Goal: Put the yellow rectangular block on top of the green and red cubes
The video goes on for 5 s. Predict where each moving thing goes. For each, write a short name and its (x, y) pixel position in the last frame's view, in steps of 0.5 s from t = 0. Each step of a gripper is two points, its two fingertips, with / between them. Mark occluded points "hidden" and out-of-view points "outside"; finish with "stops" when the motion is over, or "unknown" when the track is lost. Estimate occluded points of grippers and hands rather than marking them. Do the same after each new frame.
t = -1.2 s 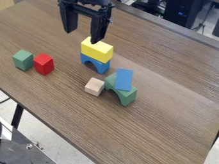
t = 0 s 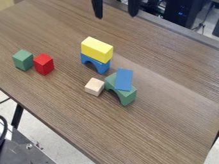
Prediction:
yellow rectangular block: (97, 50) (97, 50) (97, 50) (97, 50) (97, 50) (97, 50) (97, 50) (95, 44) (83, 28) (56, 23) (27, 29)
black robot gripper: (99, 18)/(133, 16) (99, 26)/(127, 20) (99, 34)/(122, 25) (97, 37)/(117, 28) (95, 42)/(113, 33) (94, 51)/(110, 40) (90, 57)/(105, 45) (89, 52)/(102, 41) (77, 37)/(91, 26) (49, 32)/(65, 20) (19, 39)/(35, 26)

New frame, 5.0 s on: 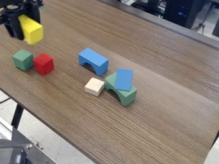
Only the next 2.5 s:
yellow rectangular block: (27, 29) (30, 42) (32, 51) stops
black robot gripper: (19, 39)/(35, 26) (23, 52)/(38, 40) (25, 61)/(41, 48) (24, 59)/(42, 45) (33, 30)/(57, 22) (54, 20)/(84, 19)

